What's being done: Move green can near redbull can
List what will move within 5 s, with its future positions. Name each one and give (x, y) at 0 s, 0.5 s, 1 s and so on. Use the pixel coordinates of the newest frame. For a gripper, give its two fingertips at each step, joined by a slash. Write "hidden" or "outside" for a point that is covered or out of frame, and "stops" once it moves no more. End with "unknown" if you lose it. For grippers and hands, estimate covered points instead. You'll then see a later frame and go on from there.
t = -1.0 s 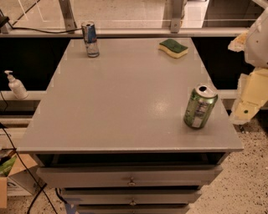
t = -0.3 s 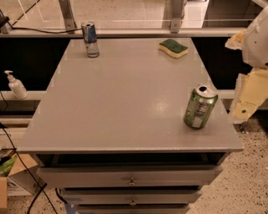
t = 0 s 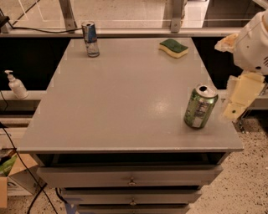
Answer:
green soda can: (200, 106) (200, 106) (200, 106) (200, 106) (200, 106) (197, 101) (184, 88) (171, 76) (172, 78) (159, 70) (142, 56)
robot gripper with yellow fingers: (224, 119)/(216, 48) (206, 124)/(199, 58) (197, 127)/(192, 66) (199, 124)/(196, 68) (201, 121)/(199, 73) (197, 111)/(196, 81) (183, 96)/(184, 72) (171, 85)/(172, 61) (172, 87)/(173, 63) (158, 76)/(160, 55) (141, 61)/(142, 42)

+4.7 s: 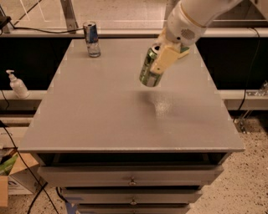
green soda can: (154, 65) (137, 51) (130, 48) (130, 50) (129, 52) (125, 49) (118, 48) (113, 48) (109, 48) (109, 46) (114, 45)
robot gripper with yellow fingers: (153, 71)/(154, 51) (135, 56)/(136, 38) (127, 53)/(129, 36) (125, 55)/(128, 38) (124, 56)/(126, 41) (120, 52)/(123, 38) (113, 51)/(117, 37) (108, 51)/(111, 38) (104, 51)/(108, 38) (103, 51)/(107, 36) (101, 54)/(109, 32)

